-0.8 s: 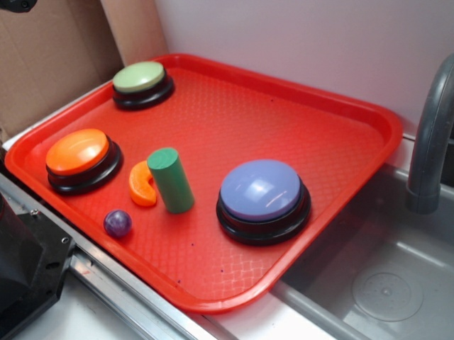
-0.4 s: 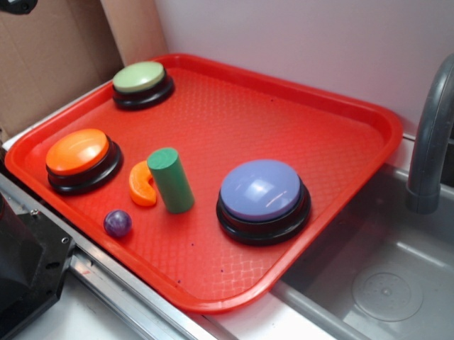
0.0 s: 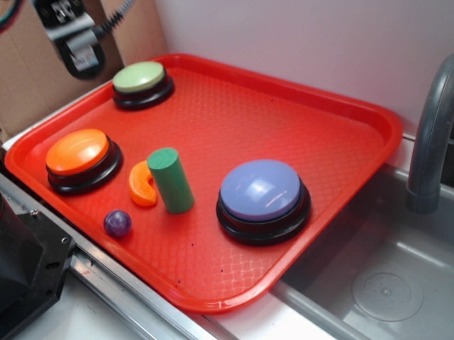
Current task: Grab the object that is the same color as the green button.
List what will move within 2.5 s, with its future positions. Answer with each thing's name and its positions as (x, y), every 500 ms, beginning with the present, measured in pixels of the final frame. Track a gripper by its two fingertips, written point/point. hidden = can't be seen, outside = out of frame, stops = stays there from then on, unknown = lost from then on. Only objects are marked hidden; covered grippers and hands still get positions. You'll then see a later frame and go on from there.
green cylinder: (171, 181) (171, 181) (172, 179) (174, 175) (173, 148) (169, 83)
black robot gripper: (87, 76)/(97, 57) (140, 157)/(150, 116) (171, 206)/(185, 155) (173, 207)/(192, 165) (181, 177)/(183, 141) (202, 103)/(161, 78)

